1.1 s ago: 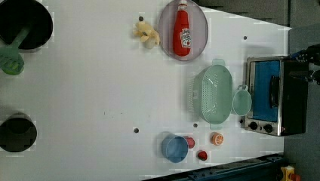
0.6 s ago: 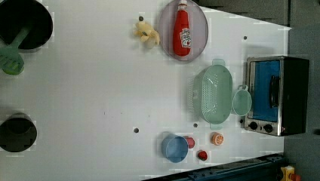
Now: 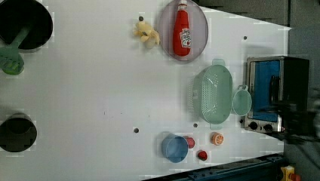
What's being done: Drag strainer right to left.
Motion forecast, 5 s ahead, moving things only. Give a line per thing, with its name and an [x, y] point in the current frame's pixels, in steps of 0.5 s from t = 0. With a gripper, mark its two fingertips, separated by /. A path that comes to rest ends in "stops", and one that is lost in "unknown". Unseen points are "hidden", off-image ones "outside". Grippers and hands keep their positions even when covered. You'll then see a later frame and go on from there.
green oval strainer: [214, 95] [214, 95] [214, 95] [212, 95] [207, 94] [198, 93] [187, 93] [177, 92] [163, 92] [149, 92] [135, 92]
black robot gripper: [258, 110]/[265, 134] [216, 100]/[224, 121] [207, 86]/[211, 107] [201, 86]/[201, 108] [196, 87]/[194, 110] [185, 87]/[183, 111] [173, 86]/[172, 111] [162, 83]/[160, 109] [146, 83]/[144, 109] [130, 83]/[128, 109] [114, 83]/[112, 109]

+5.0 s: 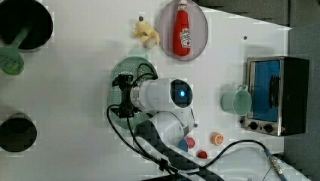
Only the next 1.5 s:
green oval strainer: [134, 92] [128, 92] stops
black robot gripper: [113, 83]/[110, 109] [109, 85]/[110, 111] [133, 78]/[139, 104] [162, 61]/[171, 90]

